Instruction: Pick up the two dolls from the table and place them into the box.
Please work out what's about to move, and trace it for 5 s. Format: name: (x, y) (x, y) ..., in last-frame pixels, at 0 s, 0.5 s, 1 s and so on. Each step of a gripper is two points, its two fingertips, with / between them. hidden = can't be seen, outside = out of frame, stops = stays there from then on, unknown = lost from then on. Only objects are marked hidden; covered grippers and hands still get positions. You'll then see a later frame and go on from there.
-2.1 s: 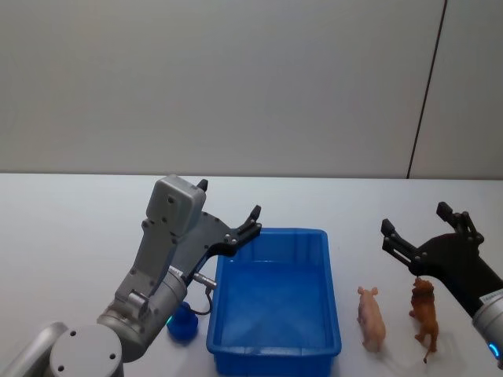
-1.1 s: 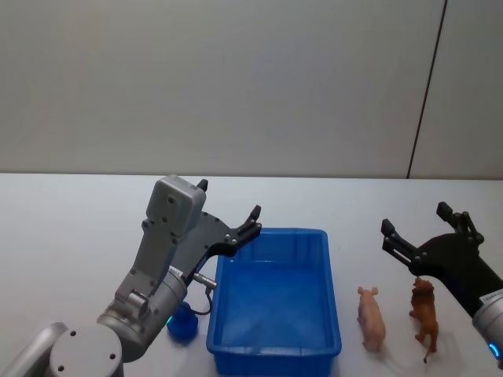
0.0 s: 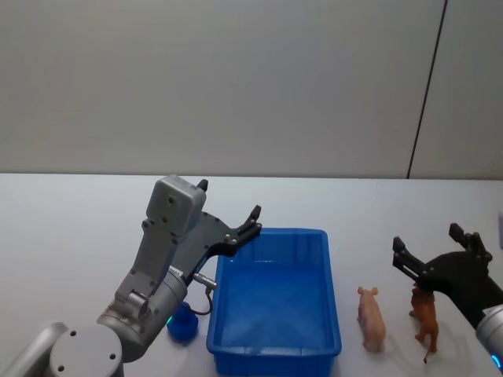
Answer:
brown toy lion: (424, 313) (424, 313) (424, 313) (424, 313) (424, 313) (419, 294) (412, 269) (395, 250) (339, 250) (303, 275) (296, 324)
robot's right gripper: (395, 246)/(447, 231) (402, 270)/(453, 257) (401, 291)/(450, 279) (402, 309)/(450, 298) (406, 322)/(446, 315) (419, 323)/(436, 320) (420, 296)/(435, 293) (394, 266)/(408, 261) (337, 264)/(350, 257) (288, 276)/(306, 265) (280, 282)/(318, 259)

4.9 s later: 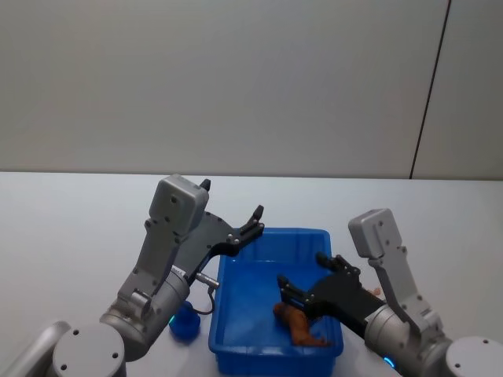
brown toy lion: (296, 324) (296, 324) (296, 324) (296, 324) (296, 324) (296, 324) (296, 324) (296, 324) (296, 324) (295, 324) (285, 325)
pink toy pig: (371, 318) (371, 318) (371, 318) (371, 318) (371, 318) (373, 310) (376, 300) (378, 284) (352, 254) (314, 252) (310, 281)
robot's right gripper: (278, 282)/(313, 261) (306, 279)/(351, 258) (343, 288)/(390, 270) (350, 305)/(397, 290) (343, 319)/(390, 304) (347, 323)/(379, 312) (360, 321)/(377, 316) (365, 293)/(383, 287) (341, 263)/(360, 256) (297, 261)/(317, 250) (278, 270)/(316, 248)

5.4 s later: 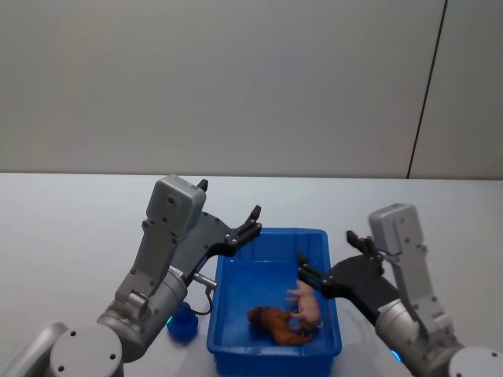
robot's left gripper: (203, 182)/(254, 207) (203, 182)/(253, 207) (200, 184)/(251, 208) (180, 198)/(231, 216) (160, 230)/(211, 242) (153, 261)/(201, 271) (150, 274)/(198, 283) (150, 285)/(196, 293) (153, 295)/(196, 302) (167, 305)/(189, 308) (175, 305)/(186, 307)
robot's right gripper: (298, 260)/(345, 239) (348, 253)/(399, 238) (369, 254)/(421, 240) (375, 253)/(428, 240) stops

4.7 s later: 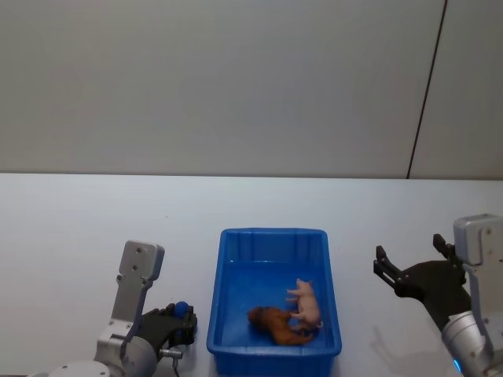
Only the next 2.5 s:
blue rounded toy: (182, 323) (184, 306) (196, 280) (217, 259) (244, 267) (251, 297)
robot's left gripper: (172, 307)/(186, 309) (177, 298)/(186, 300) (183, 267)/(189, 269) (211, 245)/(216, 247) (246, 236)/(266, 246) (262, 231)/(299, 254)

